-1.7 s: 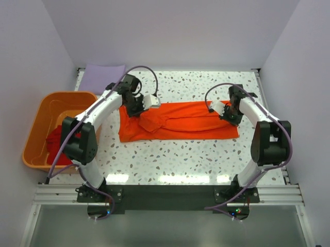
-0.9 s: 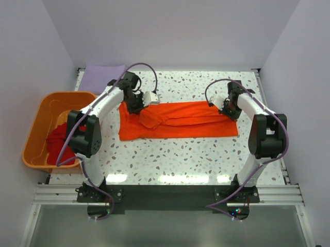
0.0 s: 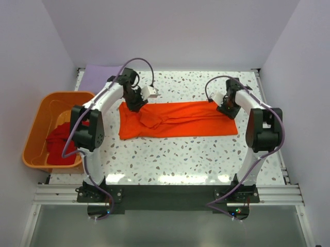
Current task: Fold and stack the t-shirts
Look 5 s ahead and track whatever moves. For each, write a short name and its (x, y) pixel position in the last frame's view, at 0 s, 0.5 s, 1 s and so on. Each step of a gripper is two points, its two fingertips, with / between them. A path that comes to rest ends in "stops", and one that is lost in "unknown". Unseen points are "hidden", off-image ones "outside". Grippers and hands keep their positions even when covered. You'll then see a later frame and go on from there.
orange t-shirt: (178, 120) (178, 120) (178, 120) (178, 120) (178, 120) (178, 120) (178, 120) (178, 120) (178, 120) (182, 121) (186, 121)
robot's left gripper: (137, 108)/(138, 112) (136, 115)/(141, 119) (144, 123)/(149, 127) (146, 125)/(150, 128) (153, 108)/(158, 112) (147, 103)/(152, 106) (148, 116)/(152, 118) (155, 110)/(160, 113) (147, 115)/(152, 118) (139, 130)/(145, 133) (145, 103)/(151, 107)
robot's right gripper: (231, 118)/(234, 114) (228, 117)/(230, 116) (226, 124)/(227, 123) (226, 125)/(227, 125) (226, 125)/(227, 125) (226, 126)/(227, 125) (226, 126)/(227, 125) (226, 124)/(227, 124) (218, 114)/(219, 113) (215, 115)/(215, 115) (221, 138)/(221, 137)

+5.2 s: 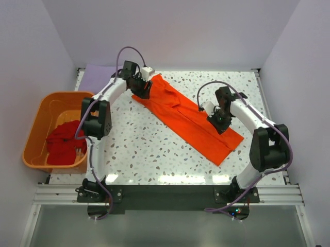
orange t-shirt: (188, 119) (187, 119) (187, 119) (186, 120) (180, 121) (180, 123) (181, 127) (173, 127) (172, 127) (172, 124) (172, 121)
robot's left gripper: (143, 94)/(149, 98) (129, 89)/(135, 92) (132, 96)/(134, 97) (134, 92)/(134, 92) (130, 82)/(136, 85) (142, 91)/(148, 94) (151, 100)/(156, 102) (155, 91)/(160, 94) (152, 87)/(158, 90) (154, 103)/(159, 106) (155, 98)/(160, 100)
robot's right gripper: (219, 133)/(219, 133) (212, 147)/(212, 147) (215, 155)/(215, 154) (212, 156)/(212, 156) (183, 161)/(184, 159) (203, 141)/(204, 140) (201, 157)/(202, 156) (177, 156)/(178, 154) (186, 119)/(186, 118) (184, 115)/(184, 115) (184, 106)/(185, 106)

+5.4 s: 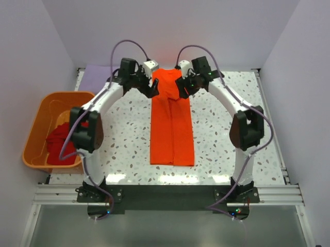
orange t-shirt: (172, 118) (172, 118) (172, 118) (172, 118) (172, 118) (172, 117) (172, 112) (172, 108) stops
robot's left gripper: (150, 85)/(159, 93) (145, 107)/(150, 125) (156, 159)/(154, 170) (155, 160)/(154, 165) (157, 168)/(157, 168) (157, 147)/(157, 147) (156, 121)/(156, 121) (158, 109)/(158, 109) (155, 100)/(155, 107) (151, 117)/(152, 125) (154, 131)/(154, 138)
robot's right gripper: (180, 96)/(187, 90) (189, 128)/(193, 110) (191, 169)/(189, 160) (187, 166)/(185, 161) (186, 171)/(186, 171) (187, 152)/(187, 152) (184, 123)/(184, 123) (183, 110)/(183, 110) (184, 112)/(183, 104) (189, 128)/(188, 123) (189, 140)/(188, 135)

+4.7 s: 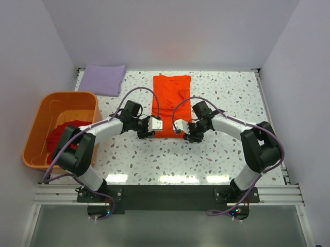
orange t-shirt: (172, 108) (172, 108) (172, 106) (171, 108) (170, 113) (170, 120) (169, 126) (170, 125) (171, 122) (173, 119) (175, 117)
robot's left gripper: (154, 129)/(154, 137) (154, 132)/(154, 139) (154, 133)/(154, 133) (153, 121)/(153, 121) (151, 144)/(151, 144) (155, 114)/(155, 114) (157, 108)/(157, 108) (156, 113)/(156, 113) (151, 97)/(154, 100) (156, 100)/(159, 102) (165, 104)/(167, 104)
robot's right gripper: (189, 142)/(189, 137) (188, 138)/(188, 135) (188, 135)/(188, 135) (190, 125)/(190, 125) (195, 146)/(195, 146) (191, 126)/(191, 126) (190, 115)/(190, 115) (190, 114)/(190, 114) (189, 107)/(192, 99) (181, 101)/(183, 99) (178, 106)/(179, 106)

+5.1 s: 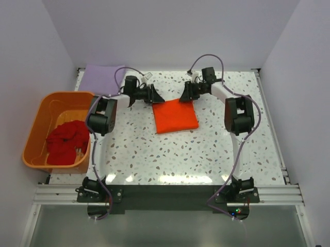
orange t-shirt: (175, 116) (176, 115) (177, 115) (178, 115) (178, 114) (177, 114) (177, 114) (175, 115) (175, 116) (172, 113) (162, 96)
robot's left gripper: (162, 102)/(165, 101) (169, 119)/(172, 119) (164, 132)/(167, 130) (145, 96)/(152, 96) (135, 106)/(144, 104) (135, 111)/(144, 109) (140, 117)/(150, 112) (153, 119)/(160, 111) (162, 119)/(166, 112) (165, 114)/(165, 113) (158, 91)/(159, 91)
robot's right gripper: (179, 101)/(182, 101) (176, 119)/(179, 119) (188, 127)/(190, 129) (183, 115)/(187, 114) (159, 129)/(162, 125) (158, 132)/(160, 128) (160, 126)/(160, 126) (157, 122)/(157, 122) (155, 120)/(155, 120) (155, 120)/(155, 120) (164, 108)/(175, 101)

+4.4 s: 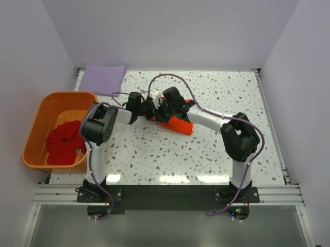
orange t-shirt: (174, 116) (164, 99) (144, 85) (134, 79) (127, 73) (124, 70) (118, 71) (111, 72) (108, 73) (104, 75) (103, 76)
robot's left gripper: (164, 115)/(166, 113) (160, 94)/(160, 94) (137, 79)/(138, 79) (126, 72)/(127, 73) (122, 67)/(123, 67) (120, 63)/(121, 63) (112, 61)/(113, 61) (104, 66)/(105, 66) (99, 67)/(102, 67) (81, 60)/(93, 61) (72, 49)/(90, 51)
robot's right gripper: (155, 120)/(155, 120) (161, 110)/(171, 103) (169, 109)/(180, 100) (171, 111)/(181, 102) (171, 112)/(182, 104) (172, 114)/(183, 105) stops

